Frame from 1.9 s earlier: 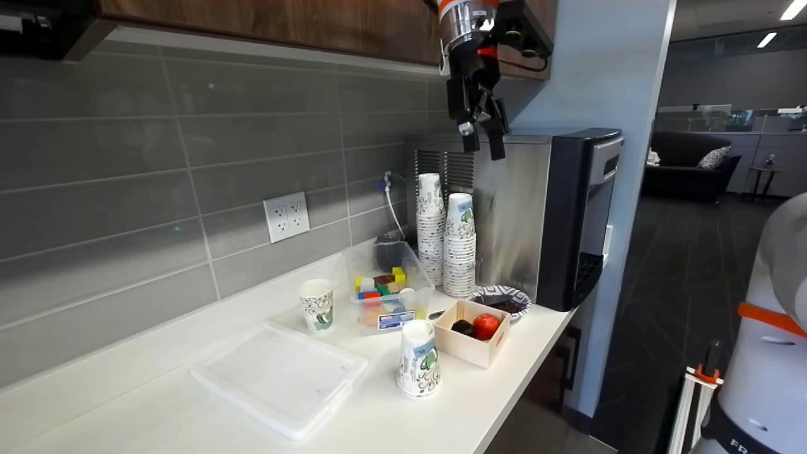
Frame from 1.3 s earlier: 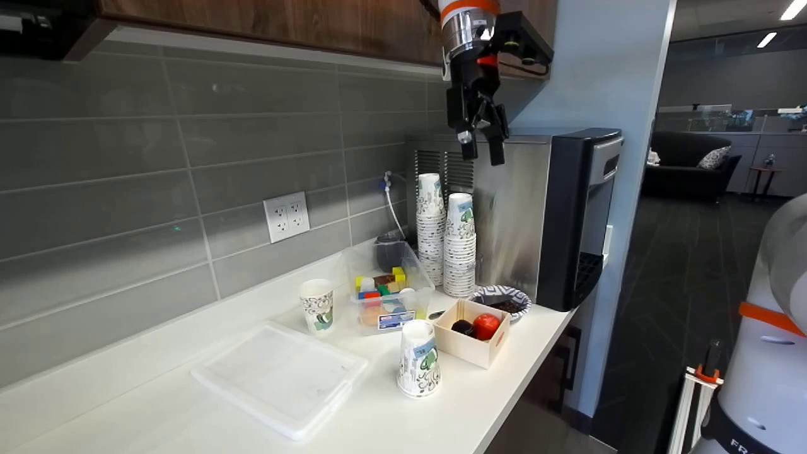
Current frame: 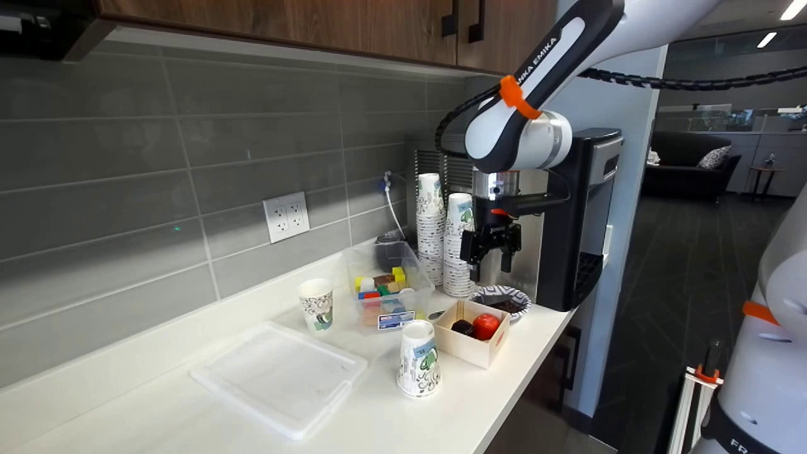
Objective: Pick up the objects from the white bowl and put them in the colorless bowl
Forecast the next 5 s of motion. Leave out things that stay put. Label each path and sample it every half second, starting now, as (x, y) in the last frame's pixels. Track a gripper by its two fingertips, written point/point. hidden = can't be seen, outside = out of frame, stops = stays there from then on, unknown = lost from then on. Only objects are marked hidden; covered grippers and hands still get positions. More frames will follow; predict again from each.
dark avocado: (463, 330) (463, 330) (463, 330) (463, 330) (463, 330) (463, 329) (464, 324) (454, 284) (431, 259) (406, 265) (397, 282)
gripper: (505, 271)/(477, 280) (504, 299)/(478, 312) (495, 308)/(470, 322) (483, 311)/(460, 325) (472, 321)/(462, 327) (468, 323)/(464, 325) (467, 318)/(464, 320) (463, 277)/(459, 279) (435, 246)/(431, 248) (411, 260)/(408, 262) (393, 259)/(382, 267)

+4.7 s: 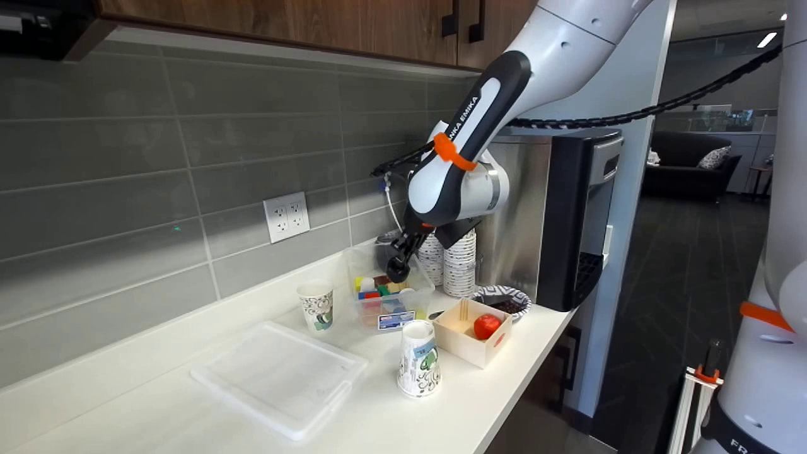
dark avocado: (398, 270) (396, 288) (393, 307) stops
gripper: (403, 263)/(399, 266) (394, 254)/(378, 265) (440, 261)/(418, 274) (478, 262)/(452, 275) (493, 281)/(466, 296) (497, 300)/(471, 317) (497, 311)/(472, 327) (496, 313)/(471, 330) (487, 311)/(462, 331) (492, 315)/(466, 337) (495, 317)/(469, 339)

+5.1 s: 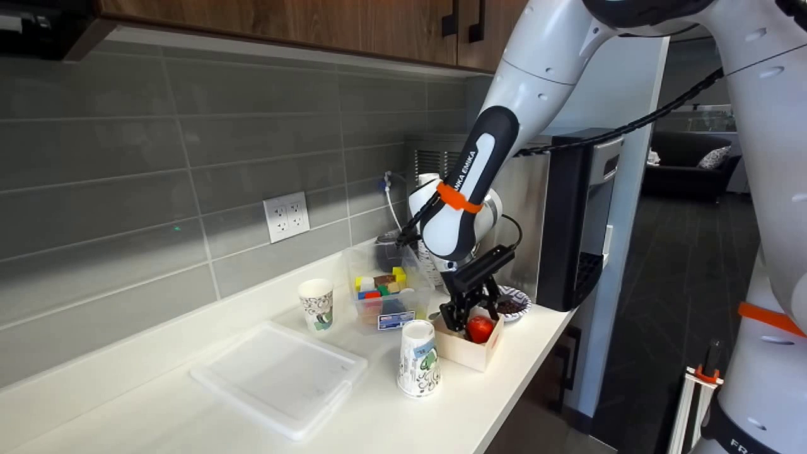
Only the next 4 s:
red tomato: (480, 329) (477, 330) (474, 328) (460, 310) (430, 276) (404, 259) (387, 290) (372, 311) (371, 314)
gripper: (495, 318)/(471, 339) (491, 331)/(482, 340) (485, 332)/(481, 336) (470, 313)/(466, 316) (439, 278)/(435, 281) (414, 263)/(410, 266) (403, 272)/(393, 279) (407, 261)/(386, 275) (421, 258)/(400, 273)

